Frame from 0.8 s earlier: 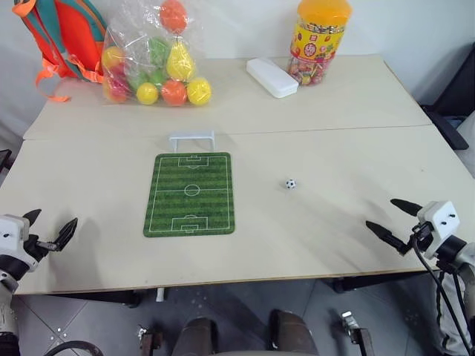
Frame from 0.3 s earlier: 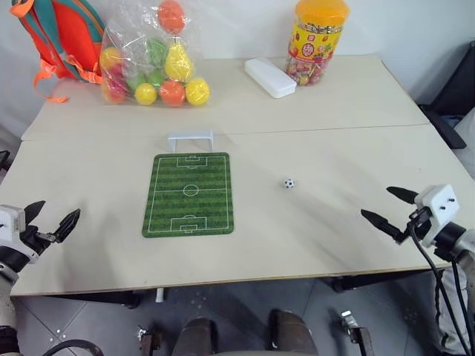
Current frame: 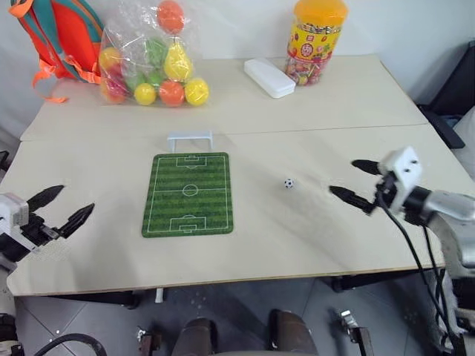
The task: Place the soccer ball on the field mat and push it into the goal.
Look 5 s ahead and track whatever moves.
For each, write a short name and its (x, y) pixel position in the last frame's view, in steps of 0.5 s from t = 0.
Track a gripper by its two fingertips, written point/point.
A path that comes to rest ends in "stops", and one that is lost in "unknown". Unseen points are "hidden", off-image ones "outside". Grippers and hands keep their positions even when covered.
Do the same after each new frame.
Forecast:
small soccer ball: (289, 183) (289, 183) (288, 183) (254, 181) (199, 203) (176, 221) (178, 223) (179, 224) (178, 224) hidden (170, 148)
left gripper: (65, 185)/(94, 203) (116, 221)/(126, 254) (106, 227)/(118, 261) (102, 225)/(115, 258) (108, 239)/(120, 272) (112, 246)/(125, 281) (111, 240)/(125, 273) (109, 233)/(125, 266) (108, 230)/(121, 263) (96, 235)/(110, 269) (86, 212)/(105, 242)
right gripper: (351, 162)/(329, 187) (286, 172)/(275, 197) (282, 176)/(276, 190) (246, 176)/(243, 186) (191, 198)/(189, 210) (165, 214)/(164, 228) (158, 211)/(157, 228) (151, 208)/(150, 228) (170, 242)/(170, 248) (168, 228)/(167, 231) (174, 163)/(173, 166)

